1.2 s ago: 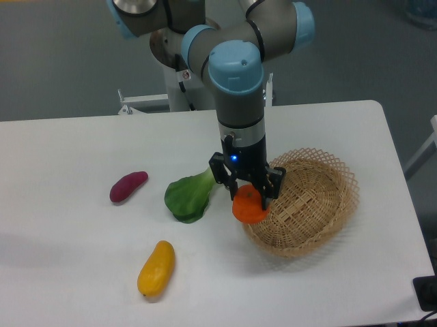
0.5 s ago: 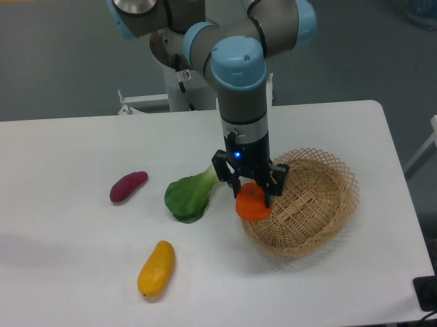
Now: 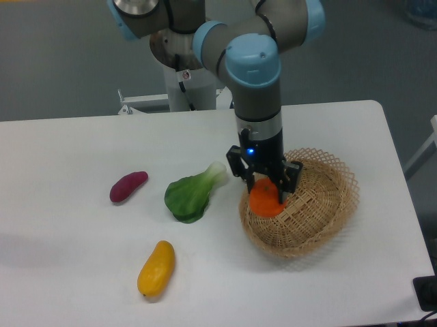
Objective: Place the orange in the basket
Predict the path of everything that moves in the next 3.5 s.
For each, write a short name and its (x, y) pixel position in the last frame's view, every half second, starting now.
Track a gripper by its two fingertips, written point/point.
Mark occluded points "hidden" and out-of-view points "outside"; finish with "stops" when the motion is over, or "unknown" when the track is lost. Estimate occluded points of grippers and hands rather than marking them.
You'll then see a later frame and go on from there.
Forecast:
orange: (267, 199) (289, 197) (306, 196) (302, 198) (299, 199) stops
gripper: (277, 200)/(253, 193) (310, 194)/(289, 185) (317, 198)/(297, 189) (312, 198)/(290, 191) (321, 199)/(285, 187) (323, 197)/(287, 185) (328, 196)/(292, 183) (329, 196)/(293, 183)

